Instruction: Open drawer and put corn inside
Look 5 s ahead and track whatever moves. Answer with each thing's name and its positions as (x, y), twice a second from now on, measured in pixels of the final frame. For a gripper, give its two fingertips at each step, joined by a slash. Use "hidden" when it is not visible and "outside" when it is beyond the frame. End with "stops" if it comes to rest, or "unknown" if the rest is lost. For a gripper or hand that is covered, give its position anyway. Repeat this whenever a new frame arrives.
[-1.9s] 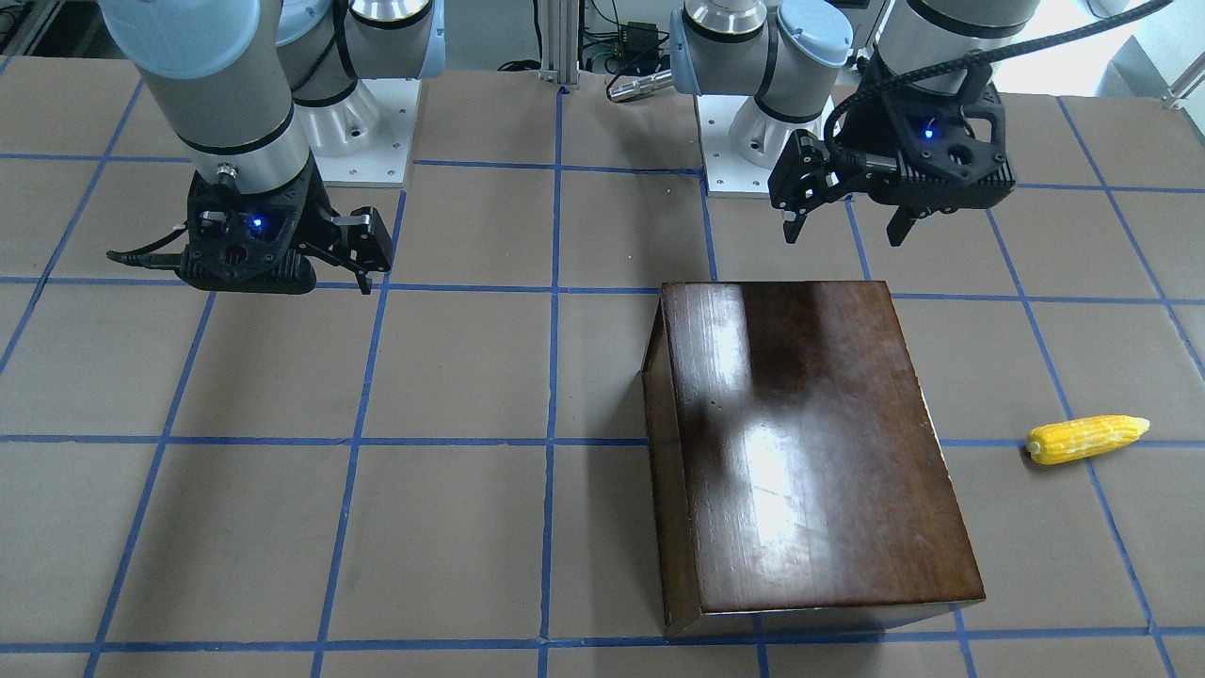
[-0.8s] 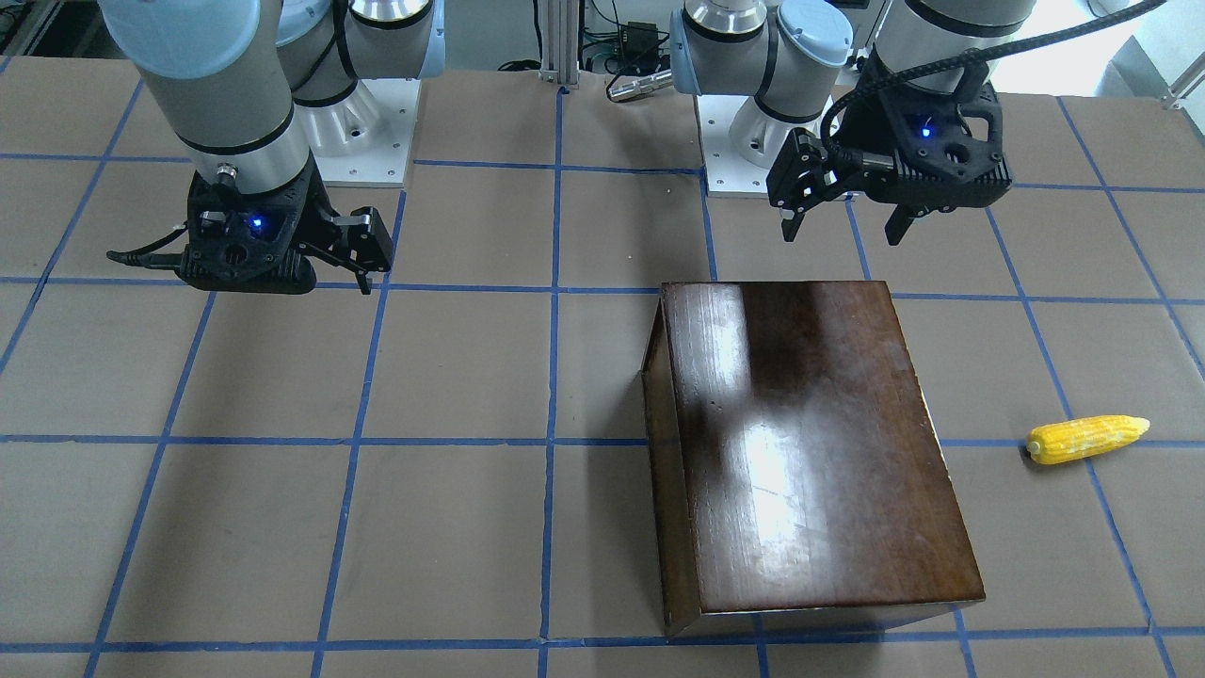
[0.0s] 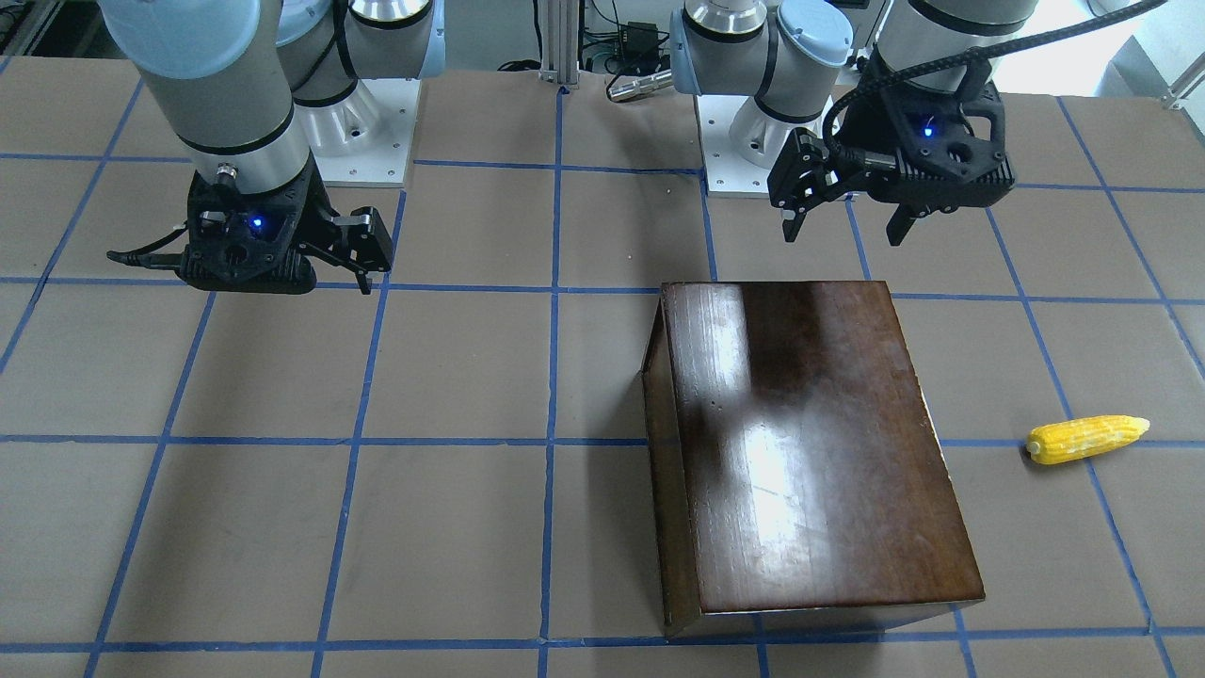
robot's left gripper: (884, 241)/(790, 237) (884, 240)/(790, 236) (922, 262)/(828, 258) (1010, 303)/(925, 292) (1048, 349)/(975, 338) (1046, 395)/(980, 386) (1019, 413)/(958, 408) (996, 426)/(940, 422) (981, 434)/(928, 429) (976, 439)/(924, 433) (968, 440)/(917, 434)

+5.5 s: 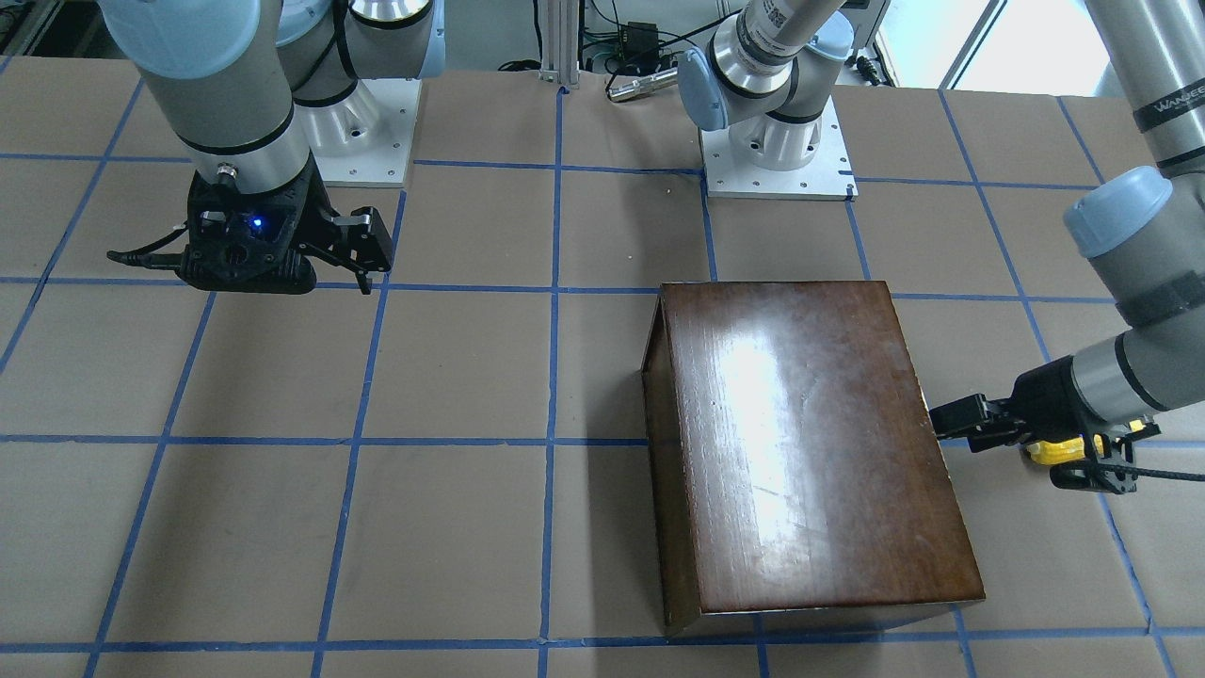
wooden drawer: hidden (840, 446) (850, 446) (862, 446) (873, 446) (890, 446) (905, 446) (917, 446) (924, 446) (931, 446) (936, 446)
robot's left gripper: (964, 444)/(912, 438) (970, 450)/(918, 444) (981, 451)/(927, 445) (1002, 451)/(943, 446) (1019, 449)/(959, 445) (1039, 444)/(980, 441) (1054, 440)/(996, 438) (1059, 439)/(1001, 437) (1071, 436)/(1013, 435) (1077, 434)/(1019, 433) (1082, 431)/(1024, 430)

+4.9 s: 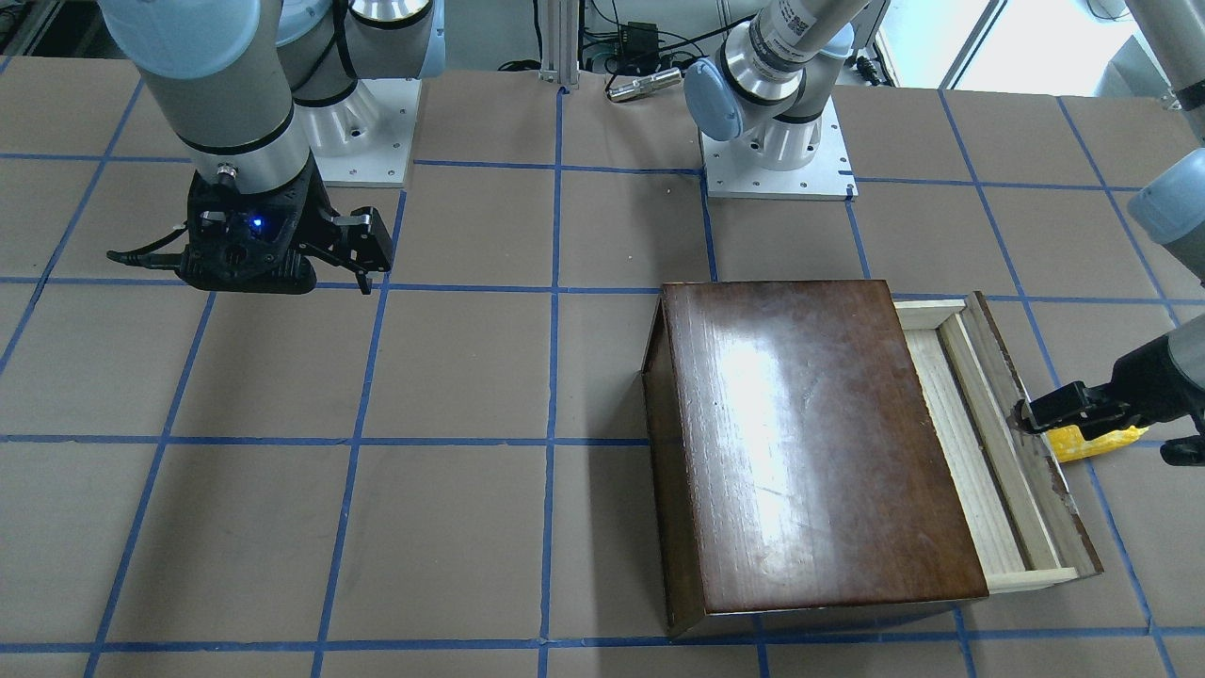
robot's left gripper: (1080, 433)/(1023, 431) (1101, 421)/(1040, 421) (1135, 394)/(1062, 383) (1141, 396)/(1067, 374) (1154, 403)/(1088, 360) (1163, 433)/(1108, 377) (1144, 451)/(1104, 390) (1120, 460)/(1084, 400) (1100, 464)/(1067, 406) (1091, 457)/(1059, 400) (1097, 458)/(1073, 420)

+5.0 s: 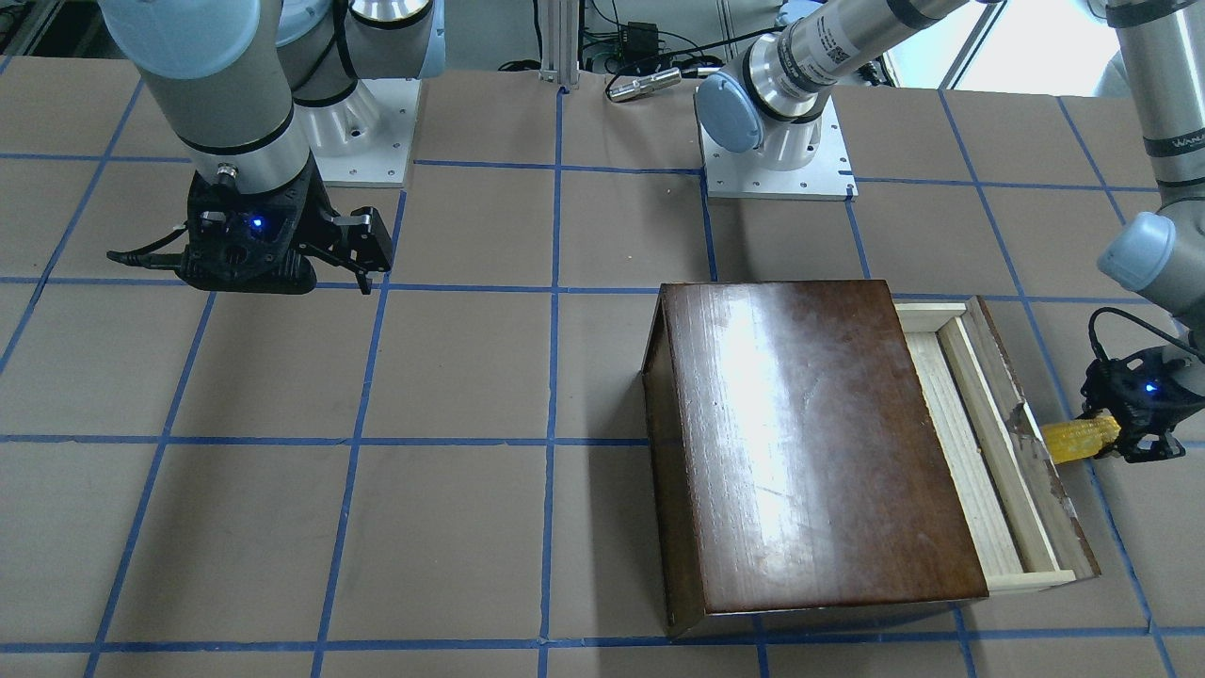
yellow corn cob: (1086, 439) (1100, 437) (1113, 435) (1138, 433) (1191, 431) (1135, 413) (1073, 395) (1020, 382) (996, 388) (972, 393) (955, 397)
robot's left gripper: (1097, 458)/(1073, 420) (1098, 457)/(1082, 432) (1104, 453)/(1088, 431) (1167, 438)/(1151, 421) outside/(1197, 409) (1159, 404)/(1129, 392) (1059, 372)/(1032, 367) (1014, 372)/(991, 372) (988, 372)/(967, 373) (997, 371)/(950, 373) (1029, 357)/(952, 361)

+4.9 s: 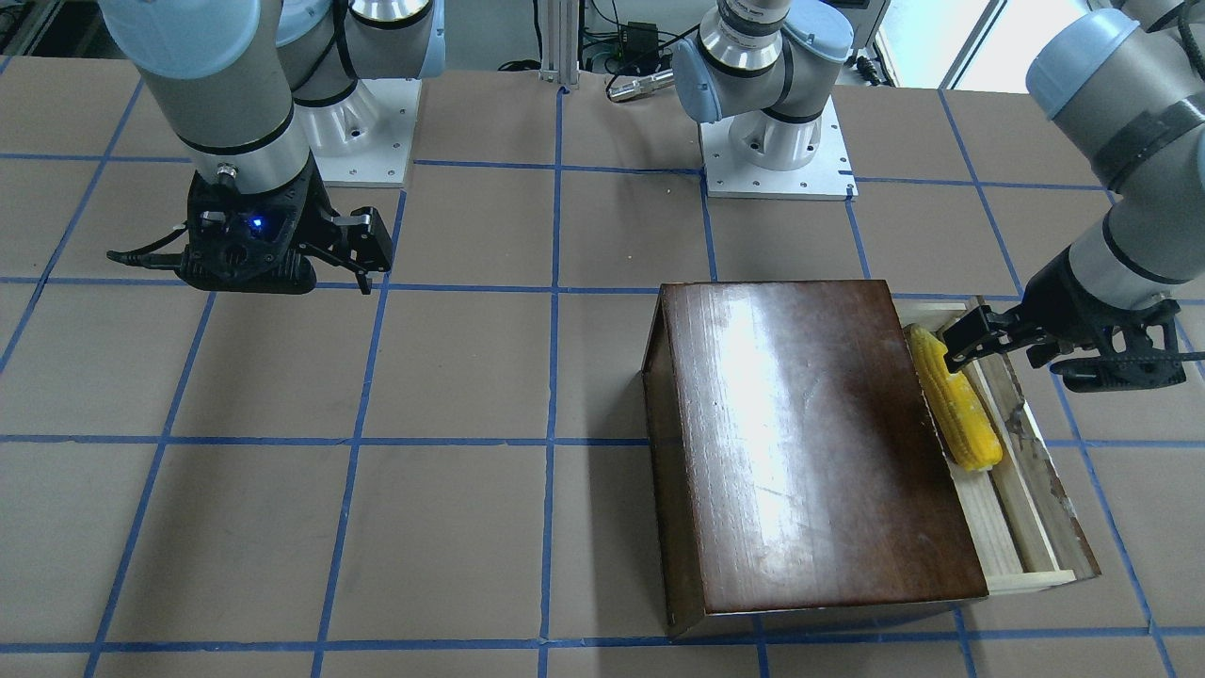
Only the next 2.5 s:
robot's left gripper: (1022, 363)/(947, 367) (1018, 333)/(935, 337) (906, 273)/(817, 273) (866, 231)/(774, 227) (872, 212)/(777, 206) (875, 201)/(780, 195)

